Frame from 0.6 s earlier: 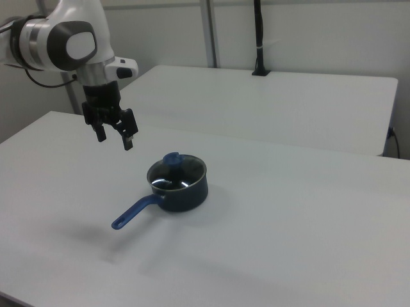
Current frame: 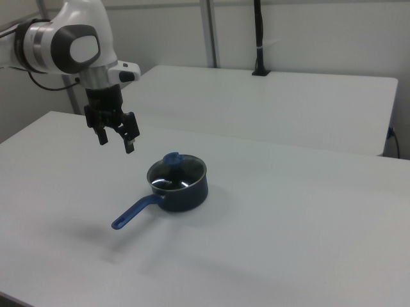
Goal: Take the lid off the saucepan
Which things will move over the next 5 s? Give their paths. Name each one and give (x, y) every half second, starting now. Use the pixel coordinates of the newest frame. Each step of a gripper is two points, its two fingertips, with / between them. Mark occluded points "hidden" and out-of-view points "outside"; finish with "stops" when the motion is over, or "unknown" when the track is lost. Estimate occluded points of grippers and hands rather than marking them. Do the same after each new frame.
glass lid with blue knob: (176, 171) (176, 171) (176, 171) (176, 171) (176, 171) (176, 171) (176, 171) (177, 171) (189, 175) (202, 179) (216, 185)
gripper: (130, 151)/(106, 143) (135, 149)/(112, 141) (167, 151)/(144, 142) (184, 154)/(164, 144) (187, 158)/(167, 148) (182, 163)/(163, 154) (183, 165)/(169, 158) (184, 165)/(170, 158) (183, 164)/(170, 158) (185, 163)/(171, 158) (226, 176)/(209, 170)

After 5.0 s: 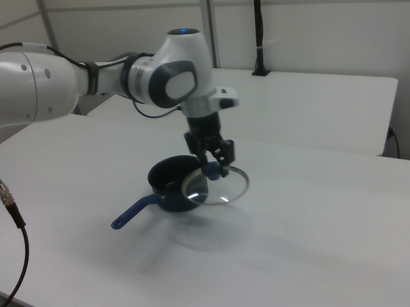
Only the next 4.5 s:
glass lid with blue knob: (215, 184) (222, 208) (229, 232) (233, 246) (234, 247) (235, 249) stops
gripper: (224, 175)/(206, 169) (246, 205)/(226, 199) (244, 231)/(224, 224) (243, 235)/(223, 229) (243, 238)/(222, 231) (245, 240)/(224, 234) (246, 243)/(225, 237) (249, 251)/(219, 241) (236, 212)/(208, 202) (160, 158)/(135, 150)

